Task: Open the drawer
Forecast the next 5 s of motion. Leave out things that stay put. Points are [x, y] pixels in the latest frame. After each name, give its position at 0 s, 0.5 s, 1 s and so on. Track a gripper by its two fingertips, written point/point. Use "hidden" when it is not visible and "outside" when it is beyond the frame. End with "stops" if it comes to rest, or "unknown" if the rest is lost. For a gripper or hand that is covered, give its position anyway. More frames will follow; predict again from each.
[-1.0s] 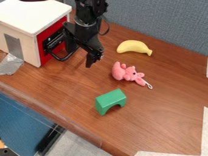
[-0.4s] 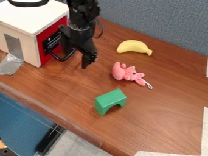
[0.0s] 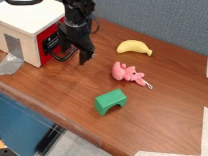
red-fronted wooden drawer: [40, 34] [40, 34] [40, 34] [40, 34] [41, 34] [46, 36] [51, 40] [62, 46] [75, 53] [76, 53] [77, 54]
black robot gripper: [64, 52]/[82, 64] [65, 54]/[81, 67] [66, 58]/[80, 69] [68, 60]/[73, 64] [70, 62]/[75, 66] [77, 65]/[81, 69] [82, 68]/[87, 72] [94, 75]/[98, 78] [107, 84]/[112, 88] [104, 83]/[118, 92] [100, 76]/[120, 88]

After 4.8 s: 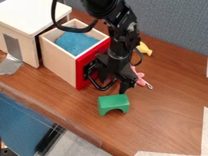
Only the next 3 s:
black robot gripper: [102, 82]/[121, 94] [97, 66]/[118, 78] [94, 55]/[115, 68] [93, 55]/[115, 68] stops

